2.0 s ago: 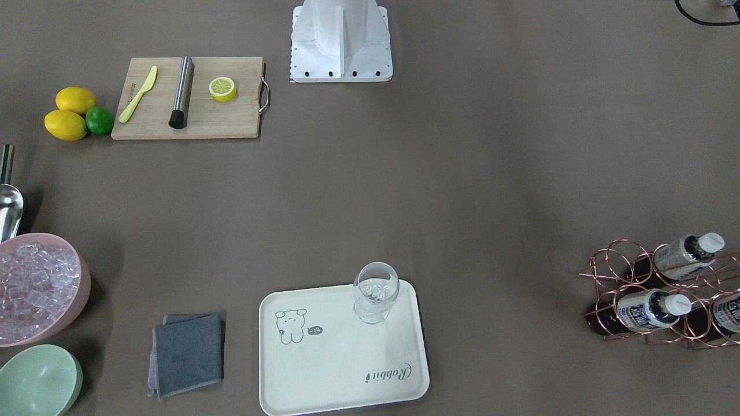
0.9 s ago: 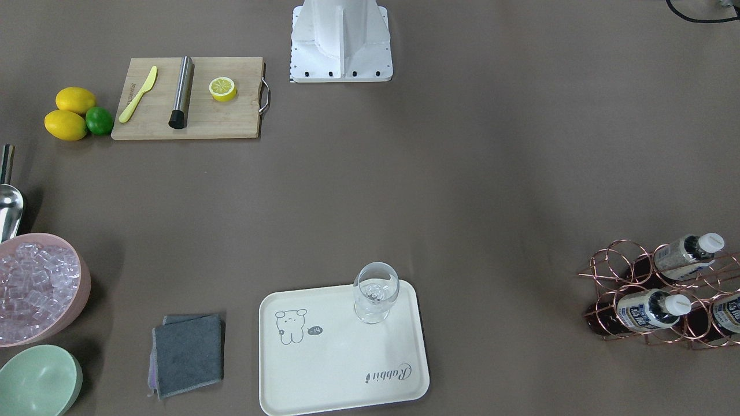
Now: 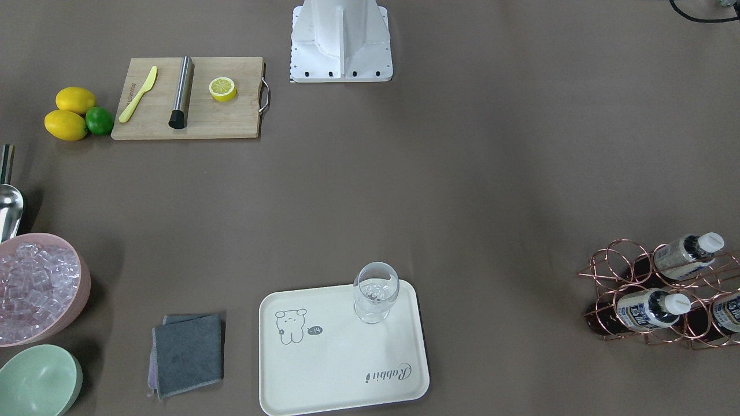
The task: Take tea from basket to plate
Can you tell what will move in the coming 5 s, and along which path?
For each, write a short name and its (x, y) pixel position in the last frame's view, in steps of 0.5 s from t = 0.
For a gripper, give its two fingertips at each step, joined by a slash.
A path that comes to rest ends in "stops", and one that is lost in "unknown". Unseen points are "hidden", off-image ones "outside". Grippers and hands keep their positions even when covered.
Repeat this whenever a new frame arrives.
tea bottle with white cap: (637, 313) (617, 284) (597, 256) (577, 227) (527, 206) (476, 185) (427, 164) (396, 168) (365, 171) (336, 174) (321, 165)
copper wire basket: (671, 294) (655, 265) (640, 236) (625, 208) (576, 191) (528, 174) (480, 157) (449, 160) (418, 163) (389, 164) (371, 150)
tea bottle with white cap: (675, 260) (661, 230) (647, 200) (632, 171) (584, 158) (536, 144) (489, 132) (458, 136) (428, 140) (398, 144) (377, 130)
tea bottle with white cap: (723, 317) (712, 289) (701, 262) (689, 234) (634, 220) (580, 205) (526, 191) (495, 192) (465, 194) (435, 194) (418, 175)
robot's left gripper: outside outside outside (737, 142)/outside (650, 87)/(653, 99) (579, 83)/(579, 93) (511, 107)/(510, 115) (459, 115)/(455, 122) (434, 102)/(431, 109) (393, 90)/(391, 97) (370, 78)/(370, 86)

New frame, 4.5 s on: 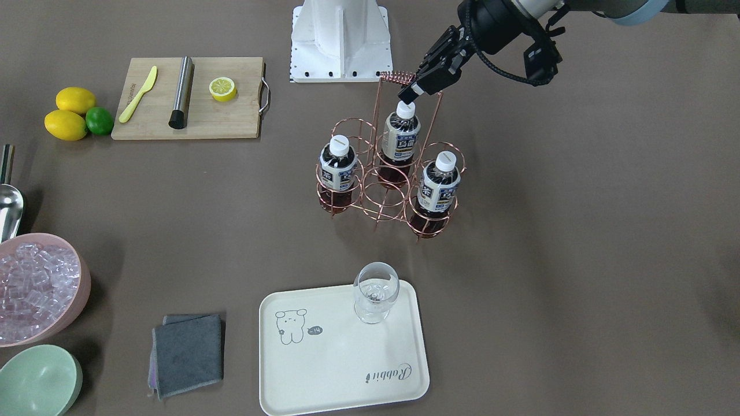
tea bottle with white cap: (336, 174) (322, 166) (307, 157) (297, 153) (301, 158) (305, 163) (303, 165) stops
copper wire basket: (390, 165) (372, 151) (355, 137) (343, 128) (345, 133) (348, 138) (346, 140) stops
tea bottle with white cap: (399, 144) (378, 130) (357, 116) (342, 108) (343, 112) (343, 116) (342, 118) stops
tea bottle with white cap: (436, 195) (419, 177) (403, 158) (391, 145) (393, 147) (394, 149) (392, 151) stops
robot's left gripper: (395, 91)/(393, 98) (372, 79)/(371, 87) (348, 70)/(349, 78) (344, 69)/(345, 78) (346, 69)/(347, 79) (344, 69)/(346, 78) (349, 70)/(351, 79) stops
robot's right gripper: outside outside outside outside outside outside outside outside outside outside (137, 138)/(80, 138)

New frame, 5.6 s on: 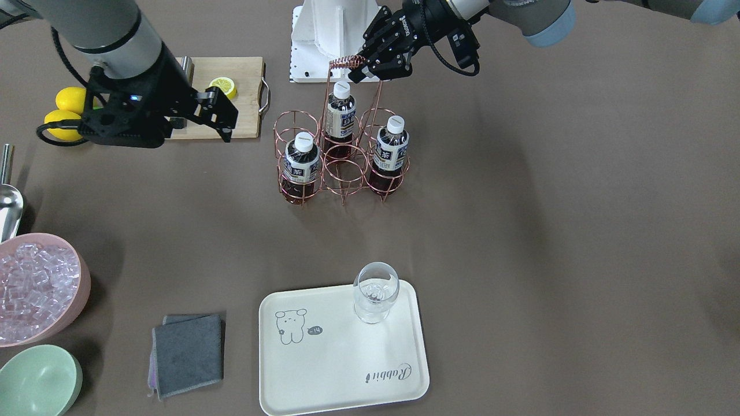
tea bottle with white cap: (301, 169) (301, 169) (301, 169) (301, 169) (301, 169) (301, 169) (299, 166) (293, 154) (287, 136) (286, 143) (290, 181)
robot's right gripper: (223, 138)/(169, 134) (299, 144)/(246, 137) (324, 145)/(275, 139) (326, 144)/(283, 139) (320, 148)/(283, 145) (316, 148)/(287, 146) (312, 146)/(294, 144) (301, 121)/(282, 120) (293, 98)/(273, 97) (282, 99)/(261, 98) (297, 151)/(275, 150)

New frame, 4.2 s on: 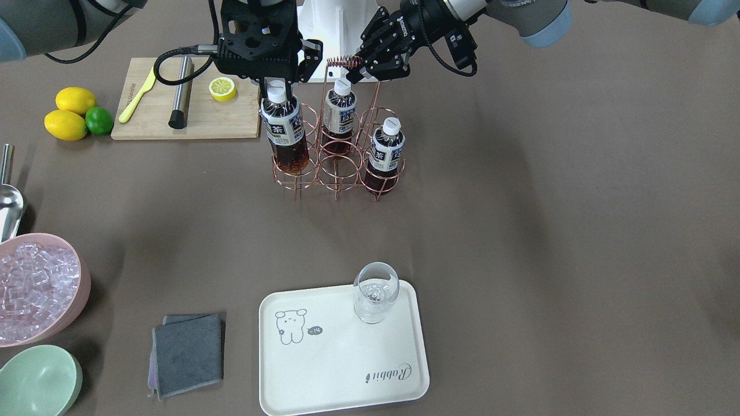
tea bottle with white cap: (284, 128) (288, 153) (292, 212) (290, 270) (286, 300) (287, 317) (288, 329) (289, 337) stops
copper wire basket: (338, 140) (340, 142) (335, 140) (331, 137) (340, 131) (356, 121) (407, 124) (481, 137) (567, 173) (596, 193) (620, 220)
tea bottle with white cap: (338, 118) (338, 120) (332, 120) (329, 118) (343, 111) (368, 100) (422, 103) (497, 114) (569, 147) (602, 168) (628, 191)
tea bottle with white cap: (385, 156) (388, 155) (382, 156) (380, 154) (388, 153) (399, 154) (450, 163) (530, 176) (623, 206) (652, 230) (675, 251)
robot's left gripper: (347, 71)/(349, 80) (347, 71)/(349, 80) (346, 69)/(348, 78) (343, 63)/(345, 72) (359, 54)/(361, 63) (378, 51)/(376, 57) (452, 58)/(449, 62) (554, 68)/(553, 74) (638, 93)/(642, 101) (710, 132)/(717, 142) outside
robot's right gripper: (289, 96)/(268, 95) (284, 110)/(262, 109) (301, 186)/(279, 185) (284, 254)/(263, 255) (279, 281)/(258, 282) (280, 293)/(259, 295) (281, 315)/(260, 317) (284, 320)/(262, 323) (286, 319)/(262, 322) (298, 315)/(250, 324) (278, 287)/(221, 300)

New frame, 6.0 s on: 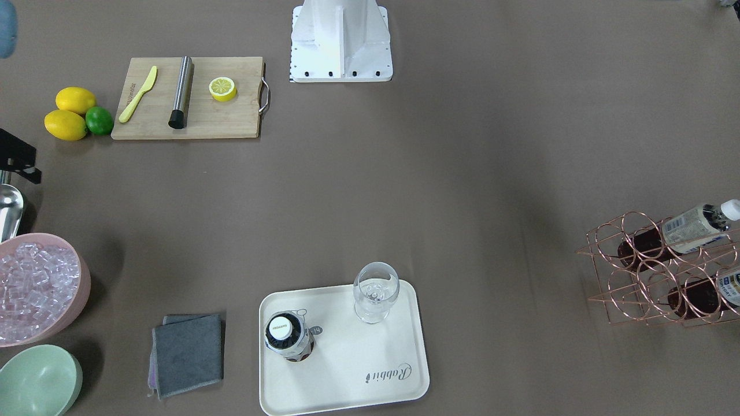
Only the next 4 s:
copper wire basket: (667, 270) (671, 277) (674, 283) (677, 289) (674, 281) (672, 284) (670, 286) stops
tea bottle with white cap: (679, 235) (681, 241) (684, 247) (687, 253) (688, 249) (684, 251) (679, 254) (674, 256) (669, 258)
tea bottle with white cap: (718, 291) (722, 297) (727, 303) (731, 308) (729, 300) (726, 303) (724, 305) stops
robot's right gripper: (41, 179)/outside outside outside outside outside outside stops

